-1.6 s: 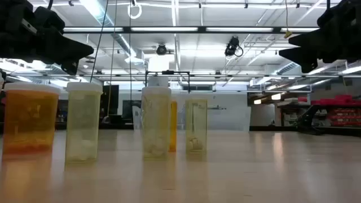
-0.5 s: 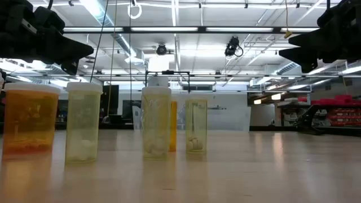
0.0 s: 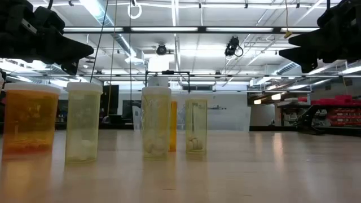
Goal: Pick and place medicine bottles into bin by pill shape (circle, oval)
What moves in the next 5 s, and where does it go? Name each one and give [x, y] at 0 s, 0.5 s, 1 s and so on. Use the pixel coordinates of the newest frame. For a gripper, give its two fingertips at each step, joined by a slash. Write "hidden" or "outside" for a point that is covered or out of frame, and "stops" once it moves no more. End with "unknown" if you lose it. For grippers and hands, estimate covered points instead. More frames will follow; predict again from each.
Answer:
robot's left gripper: [93, 51]/[91, 50] [93, 37]/[92, 35] [67, 22]/[65, 21] [80, 45]/[77, 43] [91, 59]/[85, 55] [98, 56]/[94, 52] [92, 68]/[87, 62] [77, 83]/[72, 77] [53, 85]/[44, 76] [39, 93]/[23, 84] [51, 68]/[24, 50]

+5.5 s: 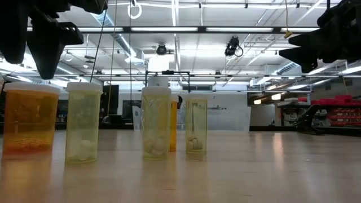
wide orange pill bottle with white cap: [30, 120] [30, 120] [30, 120] [31, 120] [35, 120] [36, 120] [39, 120] [45, 119] [75, 103] [120, 78] [148, 81]
robot's left gripper: [48, 78]/[17, 63] [33, 79]/outside [36, 94]/outside [41, 104]/[1, 100] [44, 104]/[8, 98] [50, 115]/[21, 112] [48, 115]/[20, 112] [53, 115]/[37, 113] [73, 115]/[62, 111] [118, 78]/[113, 72] [147, 84]/[148, 83]

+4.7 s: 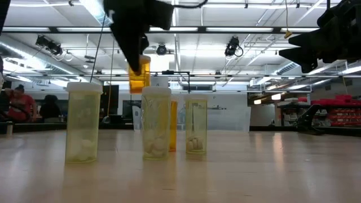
wide orange pill bottle with white cap: [139, 74] [155, 86] [168, 84] [178, 82] [189, 81] [177, 93] hidden hidden hidden hidden hidden
robot's left gripper: [139, 76]/[137, 72] [154, 86]/[157, 85] [165, 84]/[170, 84] [182, 69]/[187, 68] [190, 75]/[195, 74] [174, 92]/[179, 91] [162, 99]/[167, 98] [156, 112]/[161, 113] [148, 115]/[153, 116] [142, 116]/[147, 117] [141, 115]/[146, 117]

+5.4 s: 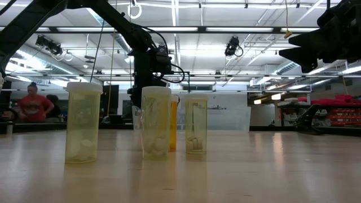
robot's left gripper: [140, 115]/[146, 117] [141, 115]/[146, 116] [149, 99]/[155, 99] [140, 91]/[142, 90] [118, 86]/[114, 85] [80, 77]/[72, 75] [14, 62]/outside outside outside outside outside

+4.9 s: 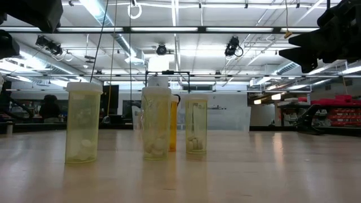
wide orange pill bottle with white cap: hidden hidden [26, 103] [92, 88] [130, 86] [160, 88] [173, 82] [173, 86] hidden hidden [168, 104]
robot's left gripper: outside outside [36, 97]/[12, 86] [105, 81]/[96, 71] [144, 89]/[141, 89] [166, 85]/[166, 88] [175, 76]/[177, 80] [174, 80]/[177, 80] [163, 96]/[167, 94] [164, 96]/[170, 95] [165, 104]/[172, 104]

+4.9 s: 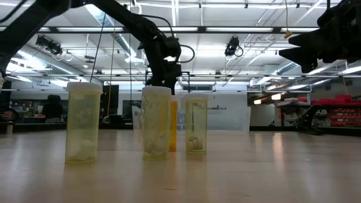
robot's left gripper: [167, 102]/[173, 101] [157, 108]/[163, 108] [160, 115]/[167, 115] [161, 115]/[167, 115] [164, 107]/[170, 107] [170, 93]/[173, 91] [159, 86]/[158, 83] [150, 73]/[144, 71] [136, 56]/[125, 53] [83, 65]/[65, 65] outside

